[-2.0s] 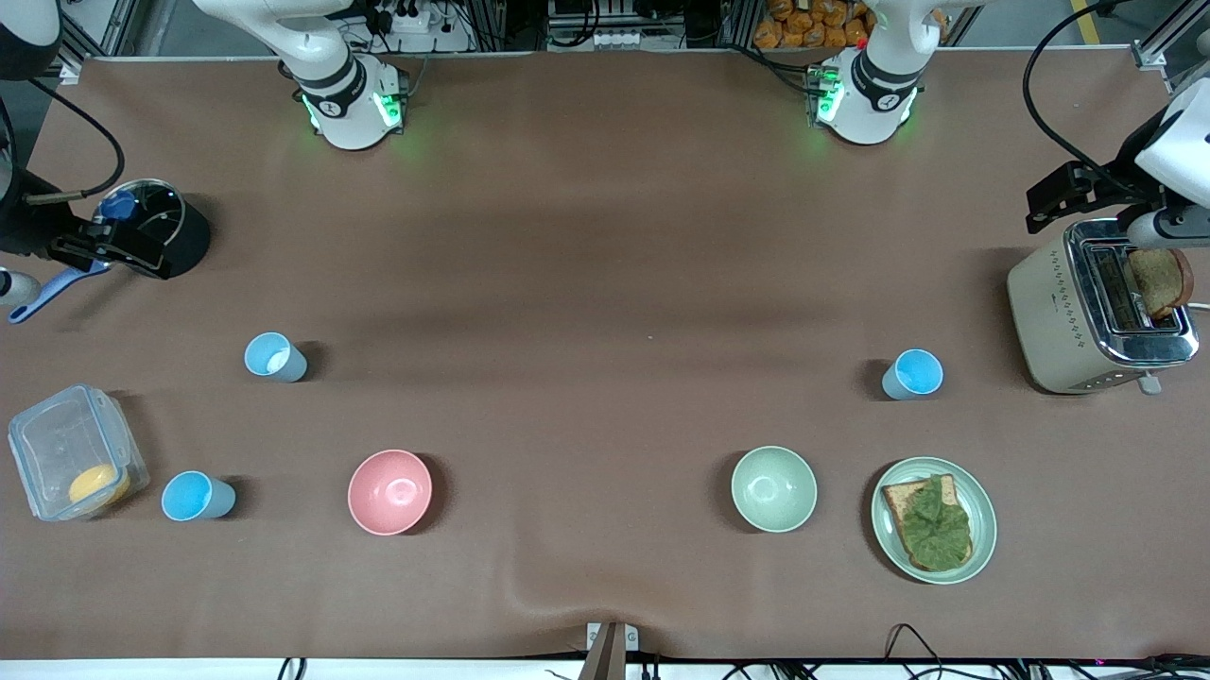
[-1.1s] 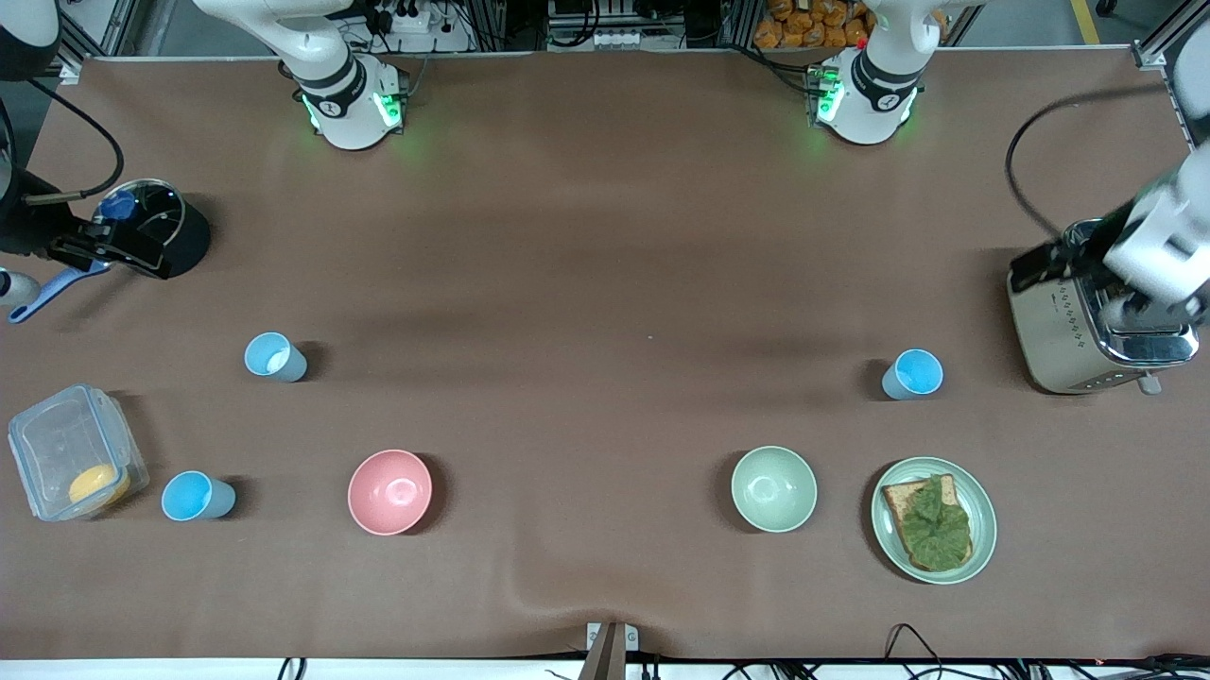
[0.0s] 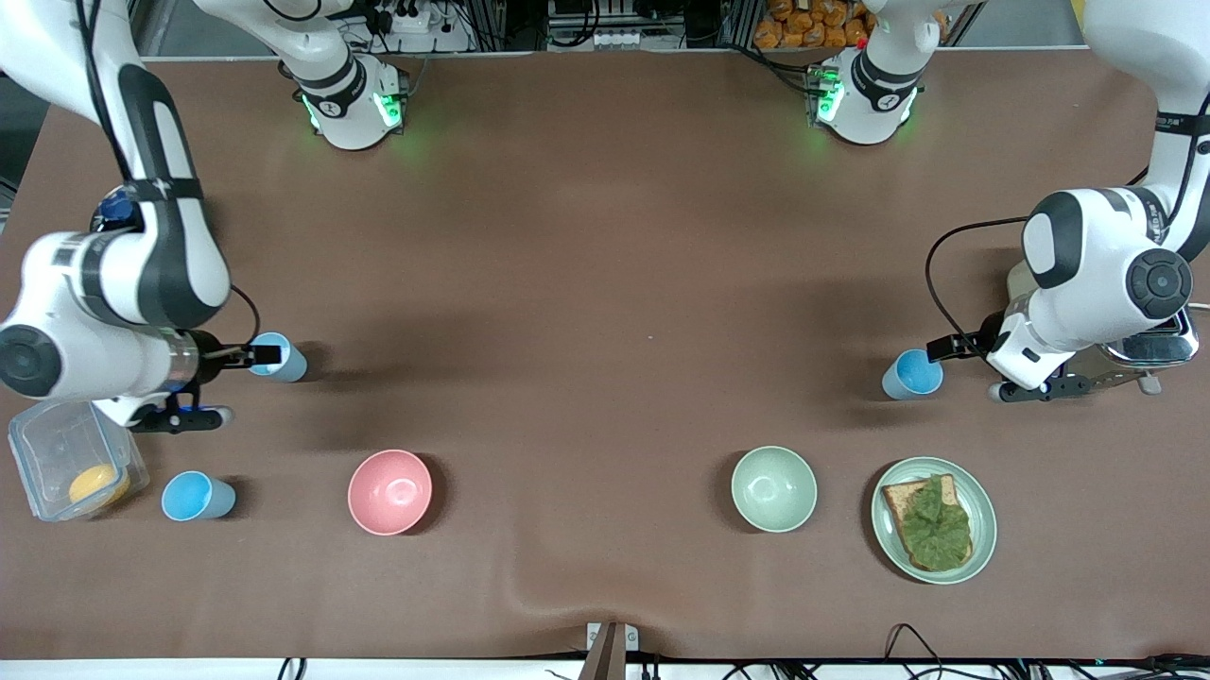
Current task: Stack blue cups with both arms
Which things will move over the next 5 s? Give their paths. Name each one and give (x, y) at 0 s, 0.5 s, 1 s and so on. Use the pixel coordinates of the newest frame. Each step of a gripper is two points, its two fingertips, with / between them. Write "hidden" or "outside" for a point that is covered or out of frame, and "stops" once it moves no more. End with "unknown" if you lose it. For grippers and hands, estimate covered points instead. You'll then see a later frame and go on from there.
blue cup: (276, 357) (276, 357) (276, 357) (276, 357) (297, 355) (366, 338) (455, 329) (508, 330) (536, 332) stops
blue cup: (913, 374) (913, 374) (913, 374) (913, 374) (905, 377) (865, 354) (814, 332) (781, 318) (764, 308) (744, 297) (661, 272)
robot's left gripper: (933, 359)/(984, 353) (926, 366)/(976, 359) (912, 374)/(961, 368) (914, 379)/(948, 375) (925, 381)/(927, 381) (892, 355)/(893, 355) (835, 337)/(837, 337) (789, 315)/(791, 315) (783, 308)/(785, 308) (772, 303)/(773, 303) (684, 265)/(686, 265)
robot's right gripper: (221, 357)/(276, 355) (246, 353)/(297, 350) (267, 353)/(303, 351) (286, 354)/(287, 354) (300, 353)/(301, 353) (370, 336)/(371, 336) (471, 327)/(472, 327) (543, 330)/(544, 330) (551, 329)/(566, 336) (440, 323)/(493, 340) (286, 342)/(344, 342)

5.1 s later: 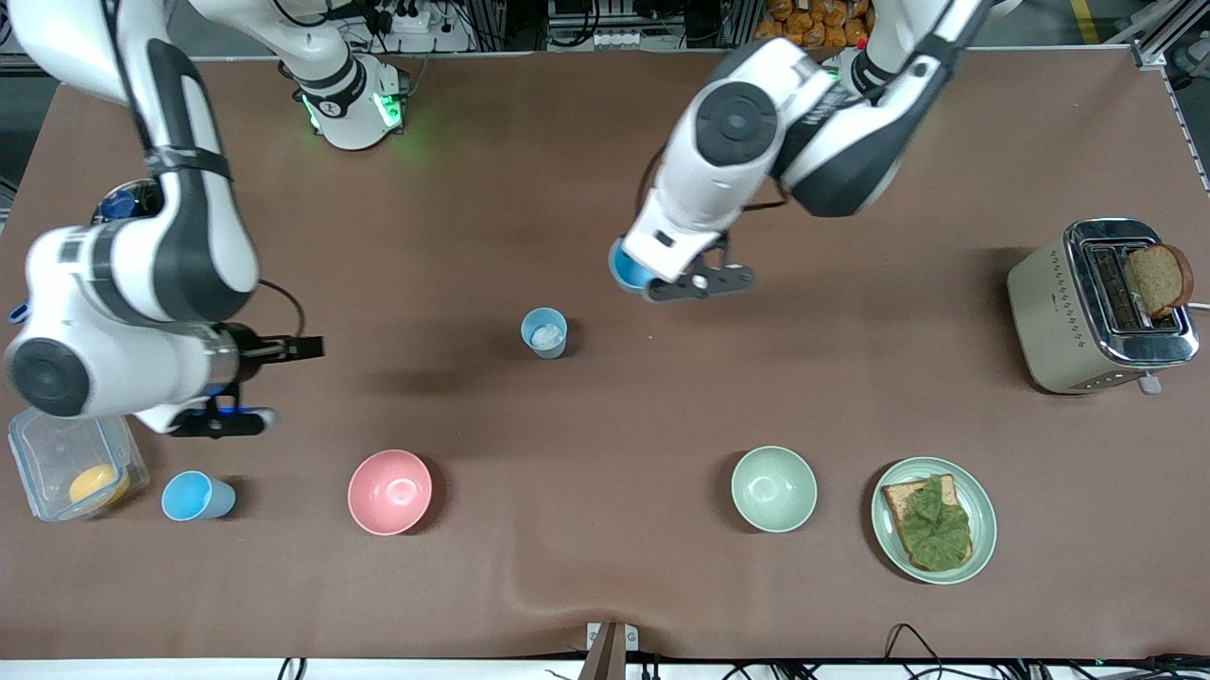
blue cup: (635, 264) (558, 271) (528, 293) (531, 313) (538, 321) stops
robot's left gripper: (657, 262)/(658, 262) (574, 266)/(576, 266) (543, 293)/(544, 294) (548, 313)/(549, 314) (559, 318)/(560, 318) (548, 318)/(573, 322) (636, 336)/(701, 333) (830, 335)/(902, 335) (919, 289)/(999, 294) (965, 265)/(1044, 268) (979, 249)/(1059, 251)
robot's right gripper: (260, 345)/(319, 343) (161, 302)/(228, 301) (90, 256)/(160, 260) (93, 235)/(163, 239) stops

